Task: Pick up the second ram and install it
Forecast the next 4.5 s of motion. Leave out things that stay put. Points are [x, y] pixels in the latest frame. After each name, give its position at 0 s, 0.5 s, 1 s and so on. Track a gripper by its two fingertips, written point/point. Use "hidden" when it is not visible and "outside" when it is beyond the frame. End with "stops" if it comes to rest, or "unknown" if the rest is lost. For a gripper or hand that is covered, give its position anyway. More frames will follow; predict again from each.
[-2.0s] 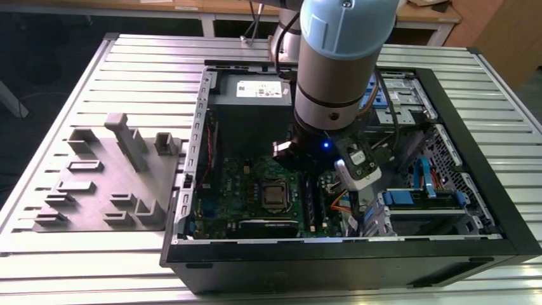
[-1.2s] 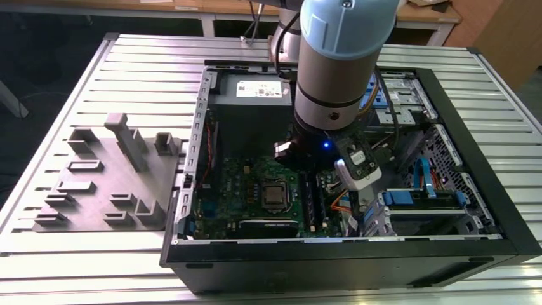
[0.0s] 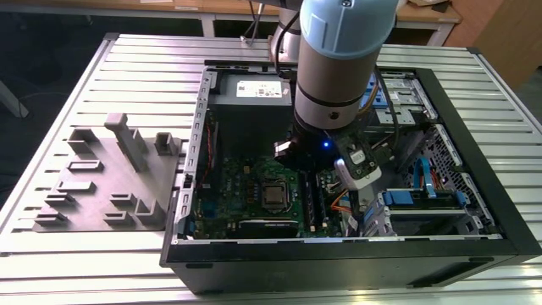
gripper: [314, 181]/[314, 181] [313, 180]/[313, 180] [313, 177]/[313, 177] [312, 174]/[312, 174] [312, 170]/[312, 170] [311, 167]/[311, 167] stops

